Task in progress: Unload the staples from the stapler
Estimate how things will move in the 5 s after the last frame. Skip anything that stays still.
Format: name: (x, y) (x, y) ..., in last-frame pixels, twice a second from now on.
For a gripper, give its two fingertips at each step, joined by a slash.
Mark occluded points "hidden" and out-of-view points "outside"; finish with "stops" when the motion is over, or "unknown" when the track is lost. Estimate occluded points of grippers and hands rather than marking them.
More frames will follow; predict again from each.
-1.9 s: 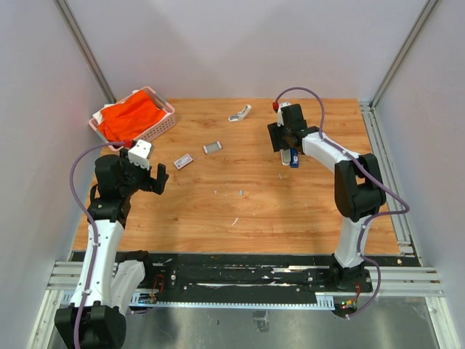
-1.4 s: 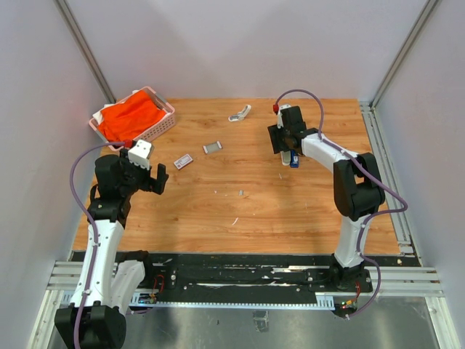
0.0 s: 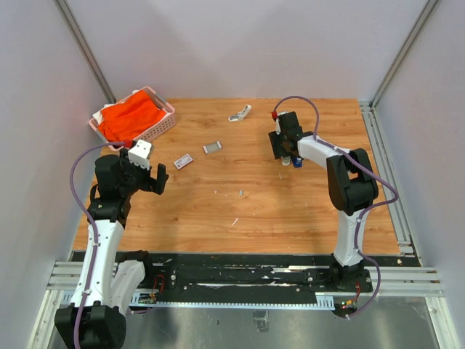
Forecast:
grey-green and white stapler: (286, 152) (273, 158) (261, 163) (250, 170) (245, 175) stops
robot's left gripper: (144, 164)/(168, 174) (144, 164)/(168, 174) (144, 164)/(168, 174) (144, 164)/(168, 174) (143, 164)/(168, 174) (143, 164)/(168, 174) (144, 164)/(168, 174) (144, 164)/(168, 174) (144, 165)/(168, 175) (144, 165)/(169, 175) (154, 166)/(175, 179)
robot's right gripper: (278, 154)/(289, 151) (280, 154)/(287, 151) (260, 162)/(265, 158) (247, 175)/(250, 170) (243, 181)/(246, 172) (230, 165)/(234, 154) (233, 168)/(238, 158) (231, 171)/(235, 161) (232, 174)/(236, 164) (234, 177)/(237, 170) (235, 180)/(236, 173)

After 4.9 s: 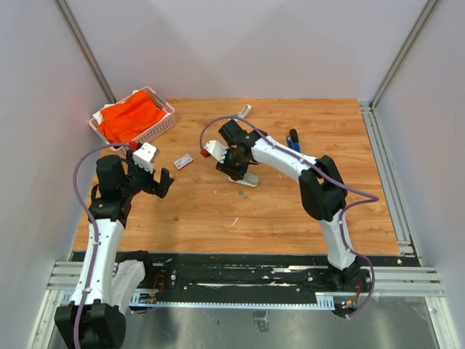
robot's left gripper: (151, 165)/(174, 178) (184, 161)/(200, 179) (213, 160)/(224, 178) (226, 168)/(232, 183) (226, 172)/(231, 187) (227, 175)/(231, 185) (228, 178)/(230, 185) (227, 177)/(230, 184) (228, 174)/(231, 181) (228, 171)/(231, 178) (228, 169)/(231, 175)
robot's right gripper: (234, 179)/(236, 173) (232, 175)/(233, 169) (232, 182)/(233, 175) (230, 182)/(230, 175) (231, 183)/(231, 176) (231, 184)/(230, 177) (231, 184)/(230, 177) (231, 184)/(230, 176) (234, 178)/(234, 171) (238, 171)/(238, 164) (241, 166)/(241, 160)

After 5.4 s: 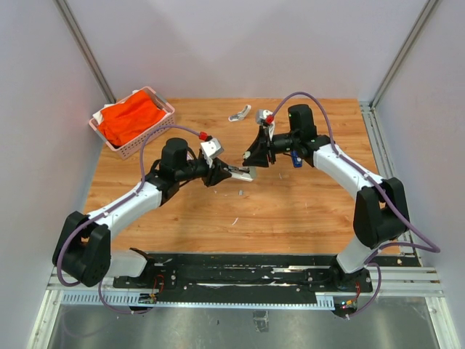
grey-green and white stapler: (243, 171) (244, 170) (241, 172) (240, 179) (242, 179) (241, 181) (240, 182) (240, 182) (242, 182) (248, 175) (252, 166)
robot's left gripper: (227, 167)/(231, 173) (227, 166)/(231, 173) (224, 165)/(228, 171) (225, 168)/(225, 169) (224, 172)/(227, 180) (225, 177)/(228, 187) (223, 177)/(225, 186) (228, 181)/(229, 187) (229, 182)/(230, 186) (231, 175)/(233, 179) (233, 169)/(234, 173)
robot's right gripper: (243, 162)/(243, 156) (245, 161)/(245, 155) (244, 162)/(245, 157) (238, 172)/(240, 167) (241, 177)/(241, 169) (238, 182)/(237, 174) (238, 181)/(237, 173) (237, 183)/(236, 175) (239, 181)/(239, 173) (251, 168)/(251, 160) (259, 153)/(260, 146)

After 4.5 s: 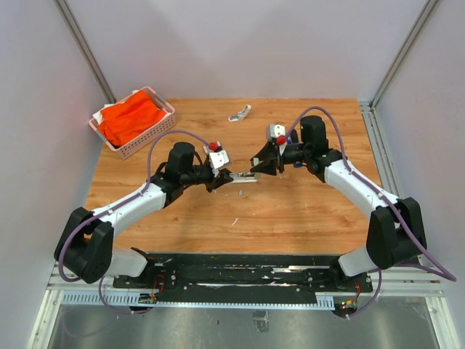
grey-green and white stapler: (248, 174) (252, 166) (255, 165) (252, 168) (249, 171) (249, 167) (249, 160) (248, 163) (248, 166) (248, 168) (248, 170)
robot's left gripper: (231, 175)/(233, 179) (233, 169)/(234, 173) (235, 169)/(237, 173) (231, 168)/(233, 172) (224, 166)/(228, 173) (219, 160)/(228, 173) (216, 163)/(224, 177) (221, 165)/(226, 176) (225, 170)/(228, 177) (228, 174)/(229, 177) (229, 177)/(229, 180)
robot's right gripper: (251, 168)/(251, 160) (259, 154)/(260, 146) (263, 147)/(263, 141) (261, 151)/(261, 144) (255, 159)/(255, 152) (254, 148)/(257, 143) (257, 141)/(260, 140) (257, 143)/(260, 145) (257, 146)/(259, 148) stops

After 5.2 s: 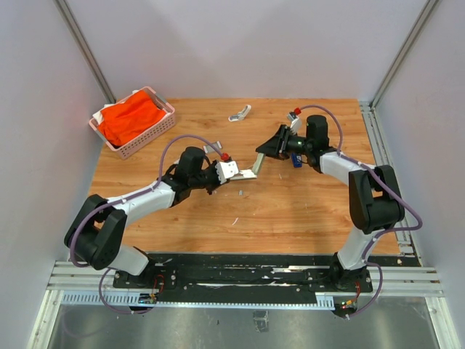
grey-green and white stapler: (248, 171) (249, 173) (250, 176) (251, 175) (251, 173) (251, 172) (249, 171) (241, 172) (237, 180) (237, 191) (238, 198)
robot's left gripper: (229, 179)/(230, 181) (231, 183)/(232, 186) (232, 186)/(232, 188) (232, 187)/(232, 189) (237, 182)/(237, 184) (236, 178)/(237, 179) (237, 176)/(237, 178) (230, 176)/(231, 178) (227, 184)/(227, 186) (224, 195)/(223, 197) (224, 201)/(223, 204)
robot's right gripper: (257, 150)/(259, 152) (255, 150)/(260, 155) (257, 146)/(263, 149) (262, 148)/(270, 144) (270, 168)/(274, 147) (264, 184)/(262, 163) (261, 182)/(260, 161) (260, 179)/(257, 156) (257, 158)/(259, 145) (248, 166)/(249, 158) (234, 186)/(233, 178)

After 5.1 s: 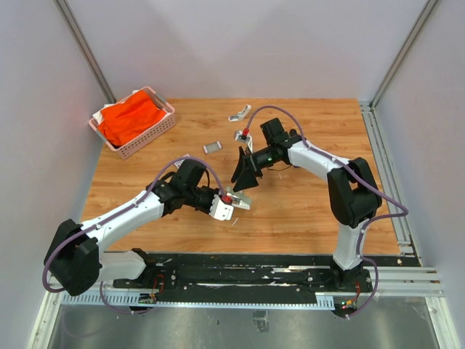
grey-green and white stapler: (238, 199) (238, 203) (239, 203) (242, 199) (246, 187) (250, 168) (252, 163) (253, 171) (253, 170) (248, 162) (248, 165)
robot's left gripper: (224, 201)/(223, 204) (224, 204)/(223, 206) (224, 204)/(223, 207) (225, 204)/(224, 206) (228, 194)/(228, 197) (230, 177)/(231, 179) (229, 167)/(231, 170) (219, 170)/(224, 180) (203, 159)/(212, 173) (214, 150)/(223, 173) (227, 161)/(231, 184)
robot's right gripper: (233, 190)/(231, 182) (231, 195)/(228, 188) (228, 202)/(225, 197) (229, 193)/(228, 191) (245, 167)/(244, 164) (254, 139)/(255, 136) (258, 135)/(259, 131) (254, 150)/(254, 145) (254, 155)/(254, 149) (252, 147)/(251, 140) (252, 153)/(251, 146)

